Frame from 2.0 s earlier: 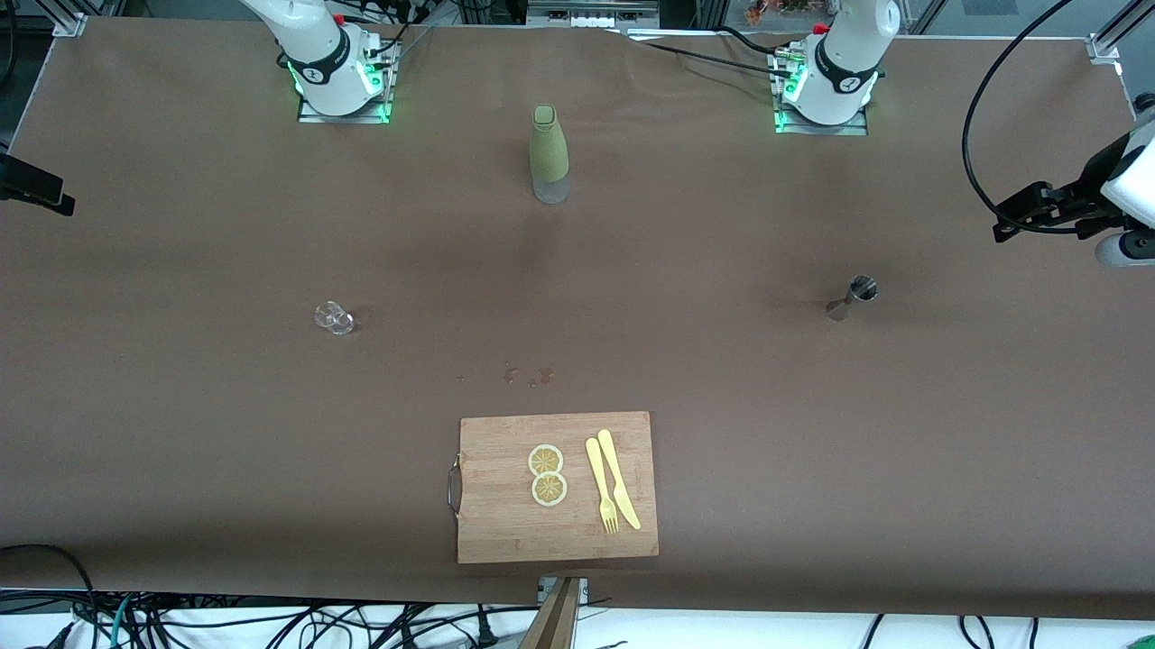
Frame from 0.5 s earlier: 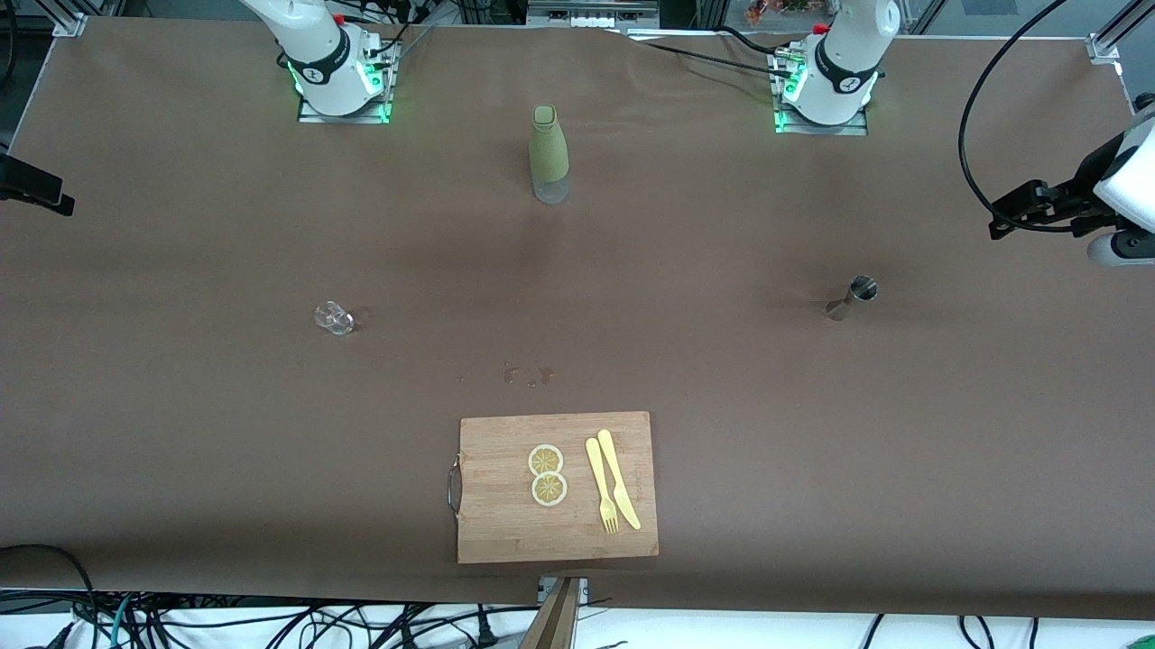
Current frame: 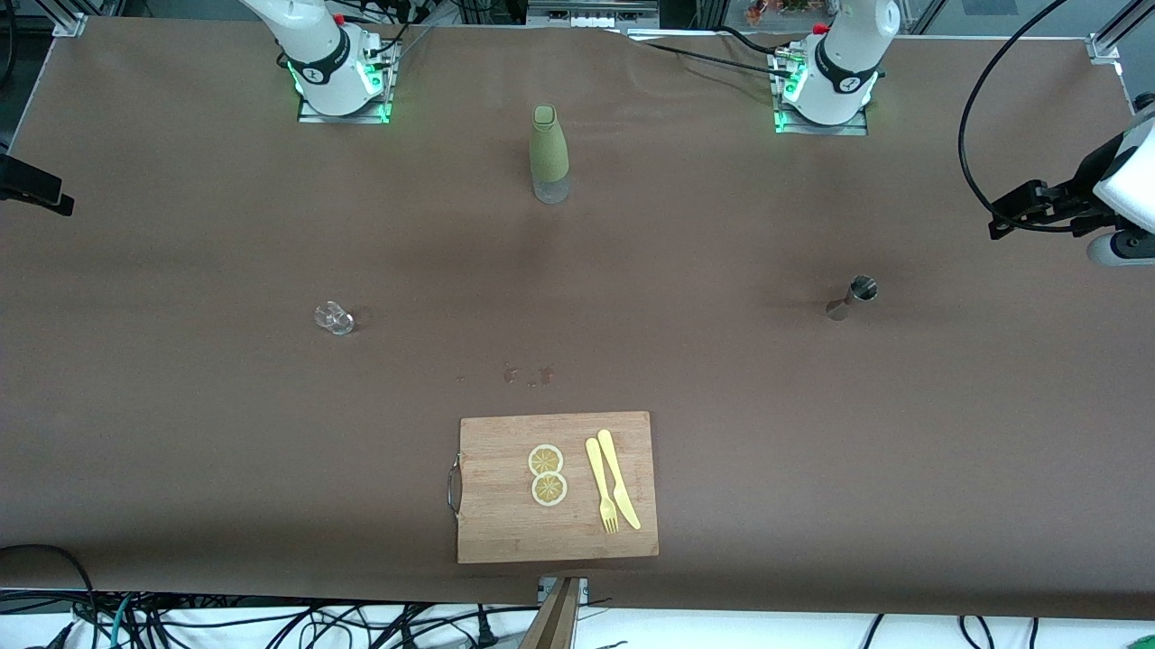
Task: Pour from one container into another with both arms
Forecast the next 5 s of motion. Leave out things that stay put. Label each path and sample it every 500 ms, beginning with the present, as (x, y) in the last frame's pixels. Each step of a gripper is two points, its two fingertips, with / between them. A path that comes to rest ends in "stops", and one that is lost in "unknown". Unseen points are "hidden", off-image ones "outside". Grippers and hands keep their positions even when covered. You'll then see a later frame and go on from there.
robot's left gripper: (994, 231)/(1070, 228) (994, 231)/(1069, 228) (994, 231)/(1068, 228) (992, 229)/(1066, 226) (991, 226)/(1065, 223) (991, 226)/(1065, 223) (990, 226)/(1065, 223) (984, 226)/(1057, 224) (984, 226)/(1057, 224) (1006, 245)/(1080, 252) (1031, 265)/(1098, 293)
robot's right gripper: outside/(66, 208) (1, 211)/(79, 214) (49, 236)/(120, 238) (58, 243)/(128, 243) (65, 249)/(133, 247) (72, 259)/(140, 256) (62, 264)/(134, 260) (60, 264)/(134, 260) (67, 276)/(139, 266) (82, 294)/(148, 270) (101, 308)/(154, 271)

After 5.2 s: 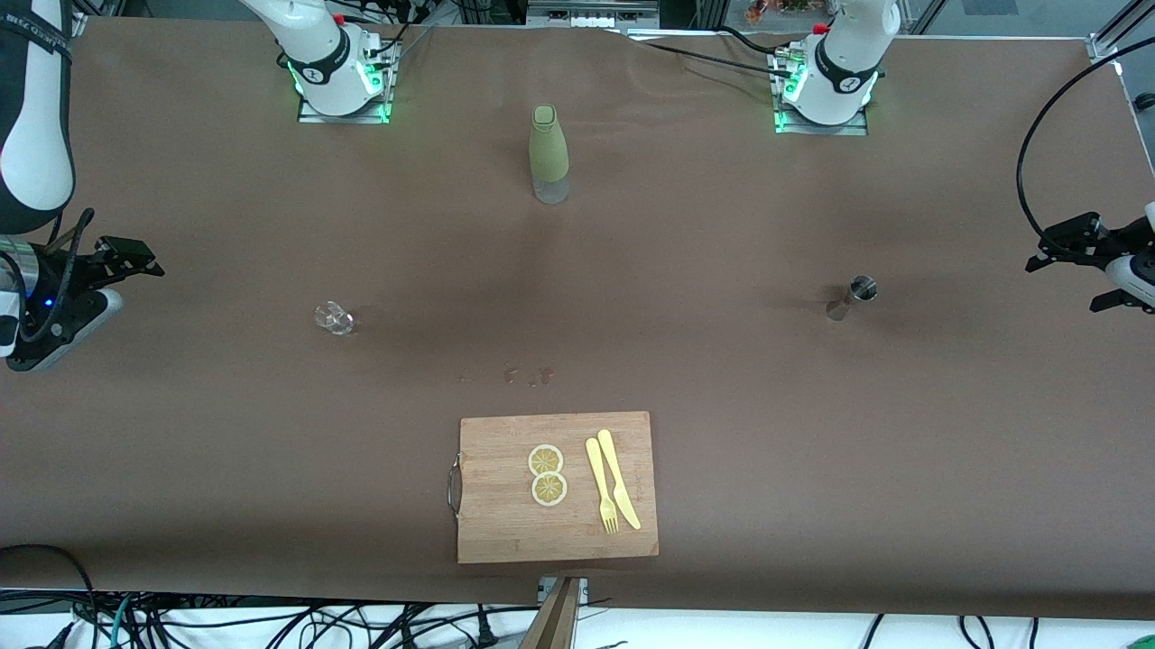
robot's left gripper: (1031, 267)/(1091, 302) (1004, 285)/(1036, 334) (954, 304)/(965, 355) (910, 311)/(913, 358) (878, 302)/(877, 345) (856, 285)/(852, 325) (845, 286)/(841, 317) (844, 288)/(841, 313) (845, 285)/(841, 311) stops
robot's right gripper: (106, 312)/(156, 271) (124, 321)/(161, 271) (152, 333)/(174, 281) (194, 342)/(207, 290) (222, 345)/(230, 294) (251, 344)/(256, 292) (299, 329)/(303, 281) (320, 325)/(325, 279) (325, 331)/(332, 286) (319, 340)/(329, 295) (320, 345)/(330, 300)

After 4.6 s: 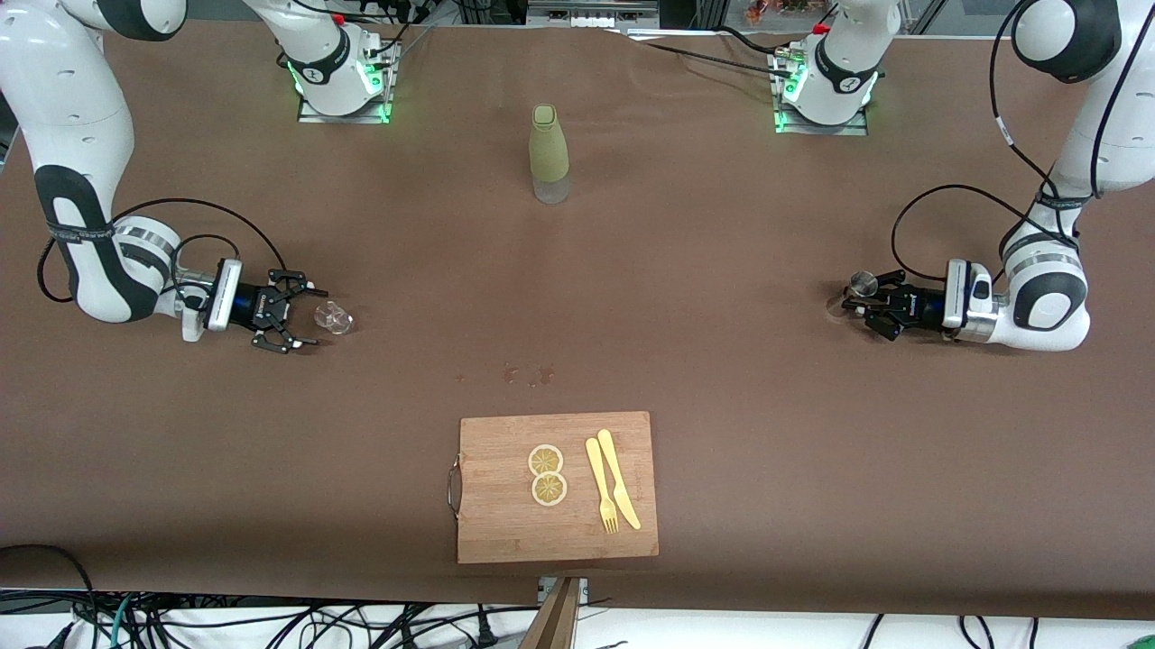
small clear glass: (334, 317) (334, 317) (334, 317) (335, 320) (335, 322) (334, 322) (331, 338) (337, 363) (370, 378) (408, 366) (406, 354)
metal jigger: (852, 294) (852, 294) (854, 295) (838, 301) (779, 313) (673, 315) (589, 306) (537, 301) (508, 304) (477, 313) (464, 317)
robot's left gripper: (844, 291)/(842, 306) (844, 294)/(843, 303) (845, 295)/(844, 304) (841, 301)/(840, 311) (781, 312)/(779, 322) (665, 314)/(663, 325) (574, 302)/(574, 313) (541, 308)/(542, 319) (512, 304)/(513, 315) (483, 310)/(486, 321) (469, 312)/(472, 323)
robot's right gripper: (318, 341)/(328, 296) (320, 346)/(331, 301) (330, 349)/(341, 304) (342, 351)/(353, 307) (354, 345)/(362, 315) (364, 332)/(365, 326) (362, 346)/(364, 340) (373, 373)/(374, 365) (404, 386)/(405, 378) (441, 373)/(442, 365) (433, 361)/(433, 354)

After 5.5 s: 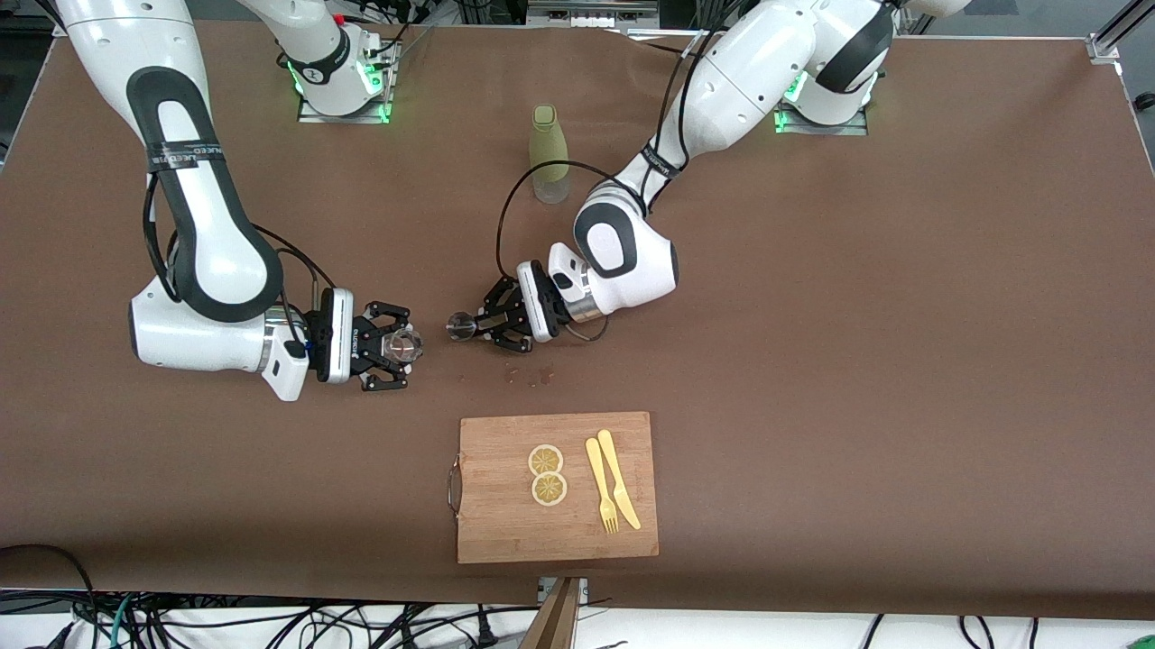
small clear glass: (404, 346) (410, 343) (419, 344) (422, 344) (422, 344) (426, 343) (431, 343) stops

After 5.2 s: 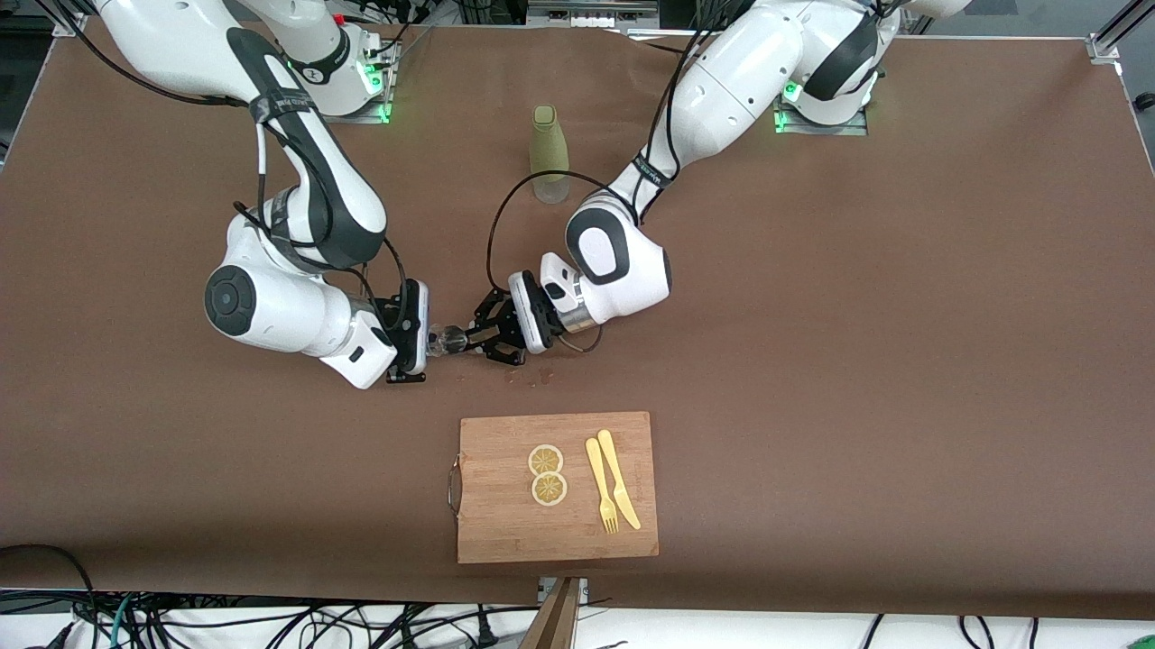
small clear glass: (435, 343) (426, 344) (415, 346) (381, 345) (351, 347) (323, 352) (311, 345) stops
metal jigger: (453, 339) (458, 346) (467, 354) (556, 358) (674, 332) (800, 297) (824, 286) (831, 285) stops
robot's left gripper: (459, 337)/(462, 349) (459, 338)/(462, 349) (469, 351)/(472, 362) (542, 359)/(543, 371) (698, 337)/(695, 349) (793, 297)/(789, 306) (818, 284)/(814, 293) (825, 284)/(821, 293) (831, 283)/(825, 298) (869, 298)/(858, 337) (972, 301)/(961, 347)
robot's right gripper: (433, 351)/(433, 343) (437, 352)/(437, 344) (429, 354)/(429, 347) (402, 354)/(402, 346) (389, 354)/(389, 347) (360, 358)/(360, 351) (349, 351)/(349, 344) (340, 344)/(340, 337) stops

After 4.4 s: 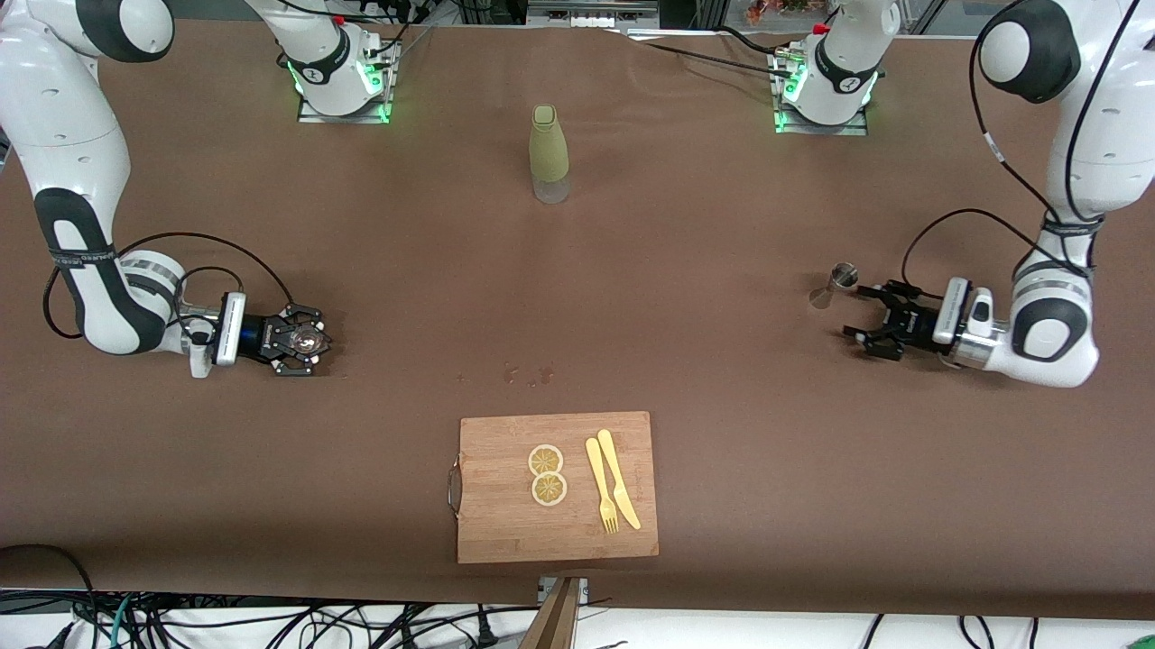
robot's left gripper: (855, 292)/(842, 328) (953, 304)/(940, 348) (1050, 262)/(1053, 322) (1057, 204)/(1091, 267) (1007, 197)/(1067, 240) (956, 201)/(1028, 211) (987, 202)/(1060, 206) (990, 209)/(1063, 211) (971, 208)/(1044, 212) stops
robot's right gripper: (338, 348)/(339, 341) (338, 350)/(339, 343) (336, 353)/(338, 343) (332, 361)/(337, 336) (314, 374)/(323, 328) (299, 379)/(310, 332) (264, 386)/(278, 338) (260, 386)/(273, 337) (226, 391)/(242, 339) (197, 393)/(219, 341) (208, 368)/(250, 329)

